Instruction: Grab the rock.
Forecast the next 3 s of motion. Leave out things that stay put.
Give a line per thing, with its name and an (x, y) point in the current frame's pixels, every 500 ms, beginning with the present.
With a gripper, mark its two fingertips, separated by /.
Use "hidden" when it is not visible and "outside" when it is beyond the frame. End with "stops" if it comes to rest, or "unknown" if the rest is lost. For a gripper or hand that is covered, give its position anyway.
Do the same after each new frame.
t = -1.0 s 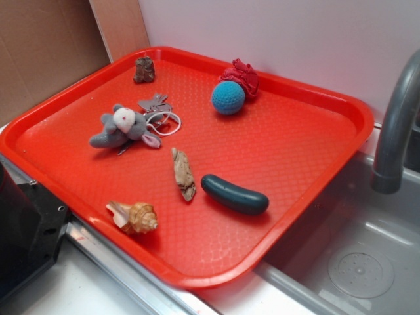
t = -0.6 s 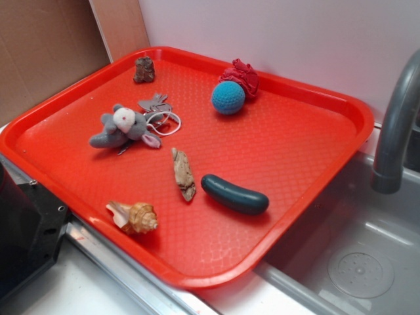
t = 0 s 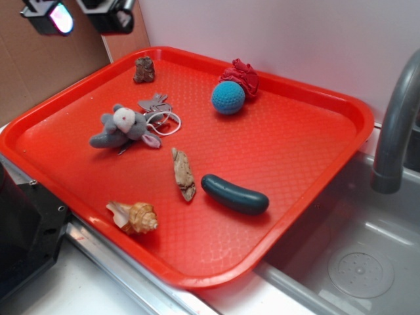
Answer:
brown rock: (144, 70) (144, 70) (144, 70) (144, 70) (144, 70) (127, 52) (94, 12)
robot's right gripper: (70, 30)/(118, 28) (120, 34)/(164, 31) (111, 36)/(152, 37) (113, 58)/(152, 62) (126, 71)/(159, 76) (127, 60)/(149, 61) outside

